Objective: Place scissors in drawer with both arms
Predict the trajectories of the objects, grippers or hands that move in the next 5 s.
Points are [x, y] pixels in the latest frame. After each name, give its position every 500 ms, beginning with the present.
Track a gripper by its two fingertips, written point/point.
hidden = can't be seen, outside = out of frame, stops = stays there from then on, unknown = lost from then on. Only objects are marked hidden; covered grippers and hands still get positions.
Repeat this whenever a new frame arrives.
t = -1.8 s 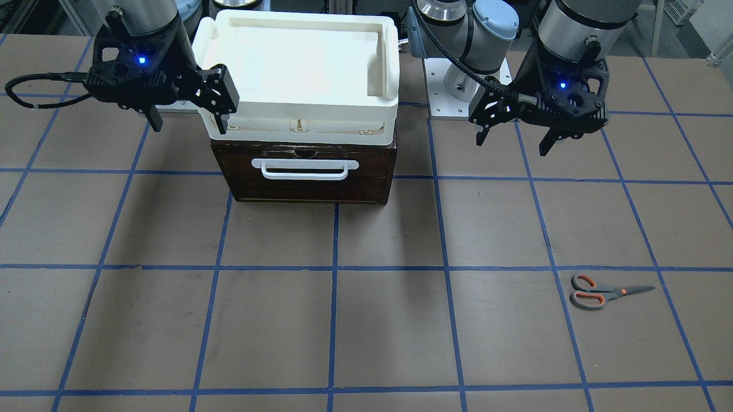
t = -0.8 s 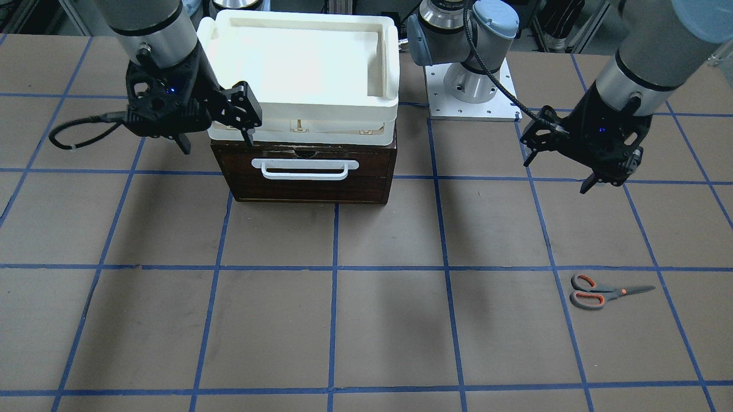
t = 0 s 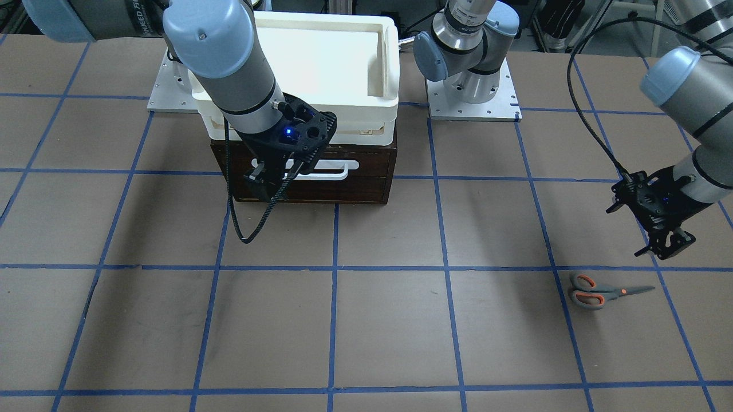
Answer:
wooden drawer with white handle: [305, 169] [305, 169] [305, 169] [305, 169] [305, 169] [305, 169] [305, 170] [305, 172] [305, 174] [304, 178] [304, 184]
robot's left gripper: [634, 252]/[608, 213] [635, 283]/[623, 244] [620, 294]/[612, 257] [625, 308]/[612, 270] [617, 312]/[602, 274] [611, 307]/[602, 282] [609, 302]/[603, 287] [613, 304]/[607, 289] [618, 304]/[611, 288] [616, 302]/[610, 286] [609, 296]/[603, 279]
robot's right gripper: [305, 150]/[280, 192] [298, 153]/[288, 198] [289, 167]/[293, 211] [286, 167]/[292, 209] [285, 164]/[291, 205] [285, 163]/[291, 205] [287, 165]/[292, 207] [287, 169]/[288, 206] [287, 178]/[287, 209] [288, 193]/[289, 224] [289, 212]/[289, 243]

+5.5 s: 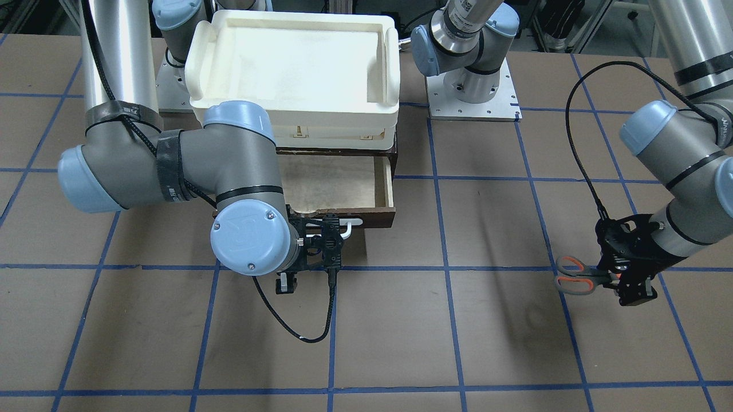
grey scissors with orange handles: [592, 275] [585, 266] [569, 259] [553, 251] [530, 241] [461, 222] [410, 211] [366, 204] [321, 197] [306, 201] [306, 207]
robot's left gripper: [602, 288]/[596, 271] [596, 280]/[591, 263] [590, 278]/[585, 260] [575, 267]/[570, 249] [546, 256]/[541, 238] [475, 236]/[472, 218] [397, 216]/[396, 198] [350, 206]/[348, 189] [321, 205]/[319, 188] [314, 207]/[313, 191] [312, 211]/[310, 184]
robot's right gripper: [287, 229]/[288, 260] [284, 240]/[285, 272] [283, 251]/[284, 283] [284, 247]/[283, 289] [277, 230]/[269, 282] [223, 183]/[192, 233] [204, 135]/[147, 166] [188, 120]/[122, 123] [176, 122]/[110, 114] [190, 126]/[126, 120] [193, 129]/[131, 124]

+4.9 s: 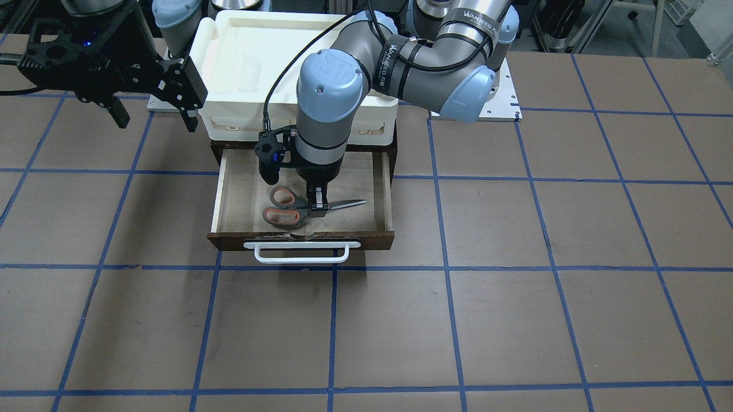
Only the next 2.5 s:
robot's left gripper: [313, 208]/[311, 188] [317, 216]/[314, 182] [378, 216]/[364, 179] [481, 204]/[446, 171] [519, 178]/[467, 155] [540, 149]/[482, 140]

